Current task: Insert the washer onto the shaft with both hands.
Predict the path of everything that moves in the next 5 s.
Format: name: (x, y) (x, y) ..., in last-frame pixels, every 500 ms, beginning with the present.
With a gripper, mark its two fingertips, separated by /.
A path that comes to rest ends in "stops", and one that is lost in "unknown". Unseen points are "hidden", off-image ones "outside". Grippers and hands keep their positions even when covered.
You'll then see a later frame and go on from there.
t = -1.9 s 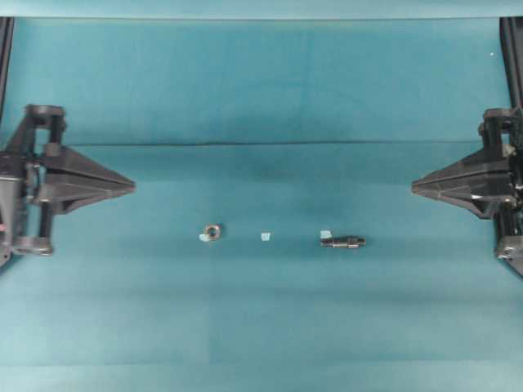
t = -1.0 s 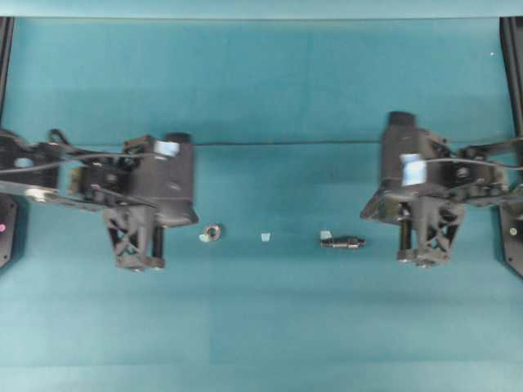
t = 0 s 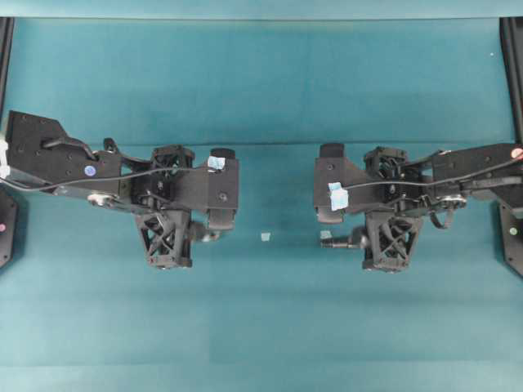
robot's left gripper: (213, 211)/(213, 231) (214, 200)/(213, 244) (217, 207)/(215, 249) (220, 211)/(219, 251) (221, 210)/(220, 250) (221, 210)/(220, 250) (221, 210)/(220, 249) (221, 210)/(220, 250) (221, 218)/(221, 240) stops
robot's right gripper: (350, 229)/(350, 216) (351, 252)/(351, 199) (349, 258)/(348, 205) (349, 261)/(348, 210) (347, 264)/(345, 213) (349, 265)/(348, 214) (349, 264)/(347, 216) (349, 263)/(348, 215) (349, 250)/(348, 224) (349, 237)/(349, 231) (351, 242)/(351, 237)

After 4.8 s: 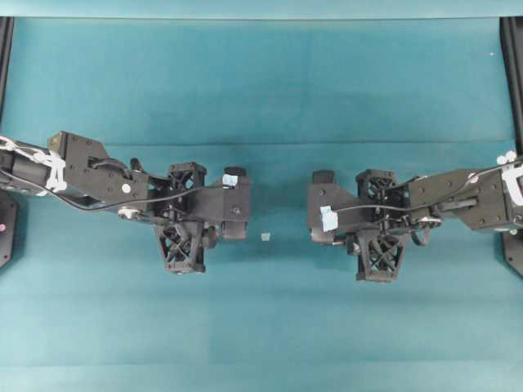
metal washer: (212, 232) (212, 232) (212, 232) (211, 231) (212, 226) (214, 221) (215, 221) (217, 222) (228, 224) (246, 231) (265, 239)
dark metal shaft: (342, 240) (341, 239) (340, 239) (341, 240) (333, 239) (324, 239) (315, 237) (311, 235) (306, 241) (302, 245) (301, 246)
robot's left gripper: (221, 220)/(221, 238) (221, 220)/(220, 238) (220, 220)/(220, 238) (221, 219)/(221, 238) (227, 212)/(226, 232) (221, 208)/(220, 229) (220, 209)/(219, 230) (221, 208)/(221, 230) (227, 207)/(227, 229) (259, 225)/(259, 247) (269, 227)/(269, 248)
robot's right gripper: (349, 240)/(349, 235) (349, 245)/(349, 240) (349, 245)/(349, 240) (345, 245)/(345, 240) (335, 244)/(336, 239) (330, 242)/(330, 237) (319, 241)/(319, 235) (315, 239)/(315, 233) (309, 244)/(309, 239) (306, 250)/(306, 244) (306, 251)/(305, 245)

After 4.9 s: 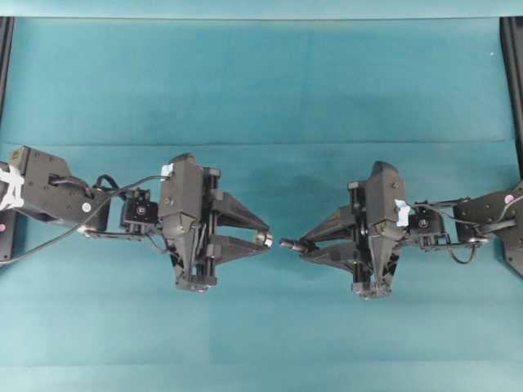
metal washer: (263, 238) (271, 240) (278, 242) (285, 244) (290, 245) stops
robot's left gripper: (268, 227)/(268, 248) (276, 228)/(276, 249) (281, 229)/(281, 250) (286, 231)/(286, 252) (289, 232)/(289, 253) (293, 233)/(293, 254) (295, 234)/(296, 255) (299, 235)/(299, 255) (299, 220)/(301, 269) (277, 217)/(277, 267) (243, 207)/(242, 259)

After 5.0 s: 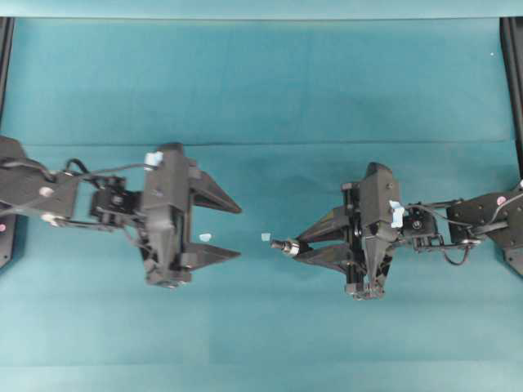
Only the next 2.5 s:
robot's left gripper: (242, 207)/(240, 259) (227, 204)/(226, 256) stops

